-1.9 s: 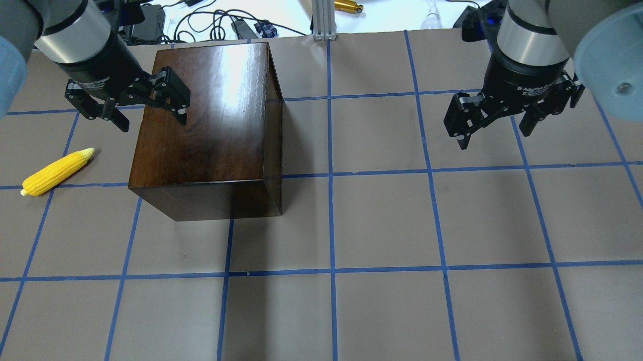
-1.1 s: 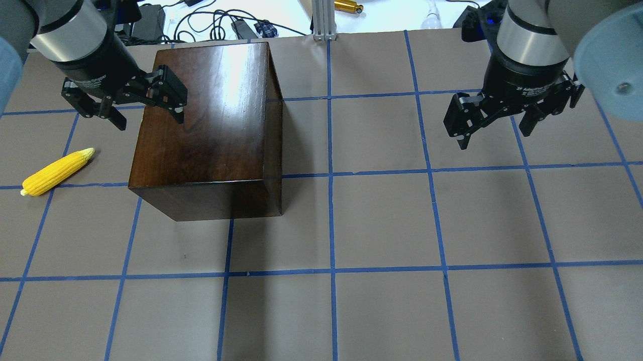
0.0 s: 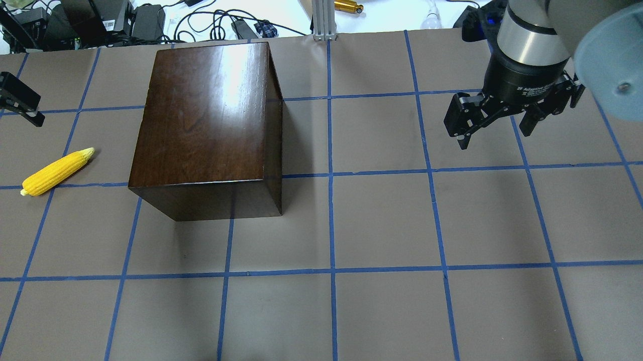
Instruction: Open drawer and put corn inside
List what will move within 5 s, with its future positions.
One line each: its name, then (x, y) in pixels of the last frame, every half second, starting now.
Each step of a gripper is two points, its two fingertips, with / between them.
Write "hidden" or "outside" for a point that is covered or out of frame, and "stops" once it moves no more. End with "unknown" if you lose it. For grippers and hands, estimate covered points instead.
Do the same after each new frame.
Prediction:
robot's left gripper: outside/(42, 121) (5, 120)/(49, 123) (40, 127)/(78, 128) (78, 131)/(110, 126) (104, 135)/(133, 128) (115, 135)/(143, 129) (122, 137)/(149, 130) (127, 141)/(153, 134) (129, 143)/(154, 136) (124, 142)/(150, 135) (117, 144)/(143, 137)

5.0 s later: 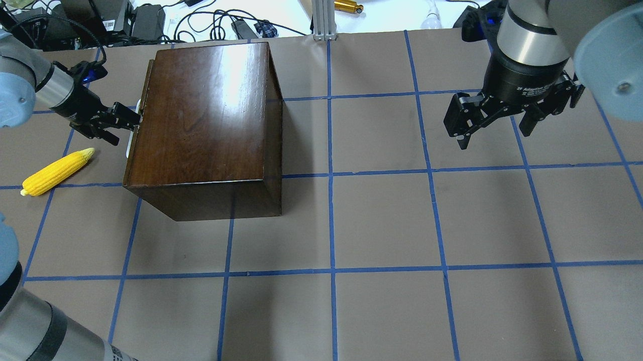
wooden drawer with cream interior: (184, 131) (171, 133) (163, 134) (155, 135) (147, 135) (141, 136) (136, 136) stops
robot's left gripper: (117, 144)/(143, 137) (108, 147)/(135, 140) (99, 149)/(126, 141) (90, 151)/(117, 142) (81, 153)/(108, 143) (71, 154)/(98, 144) (66, 155)/(93, 145) (49, 143)/(78, 133) (25, 143)/(57, 139) (24, 151)/(55, 153) (29, 160)/(60, 163)

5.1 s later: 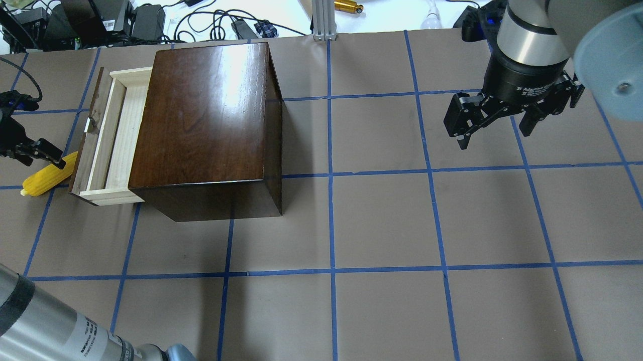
yellow corn cob: (57, 171) (54, 172) (58, 168) (58, 168) (54, 166) (45, 161) (37, 156) (35, 144) (46, 121) (60, 100) (99, 98)
robot's left gripper: (32, 163)/(63, 166) (37, 175)/(67, 177) (42, 178)/(72, 180) (44, 179)/(72, 181) (56, 182)/(66, 183) (59, 182)/(61, 182) (50, 175)/(52, 175) (26, 160)/(28, 160) (32, 141)/(34, 141) (85, 123)/(87, 123) (112, 121)/(115, 121)

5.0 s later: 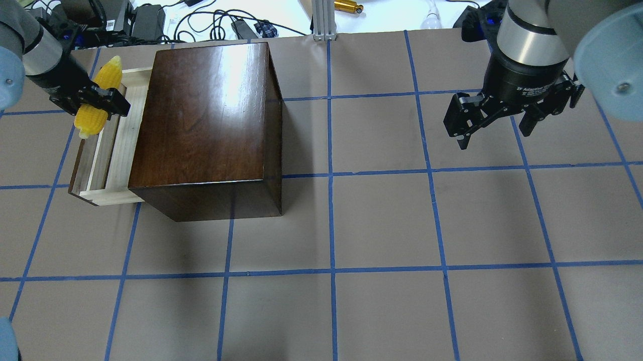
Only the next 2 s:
yellow corn cob: (98, 97) (109, 121) (116, 141) stops
robot's left gripper: (112, 121)/(115, 121) (97, 120)/(126, 120) (89, 118)/(127, 118) (108, 107)/(151, 105) (158, 102)/(205, 104)

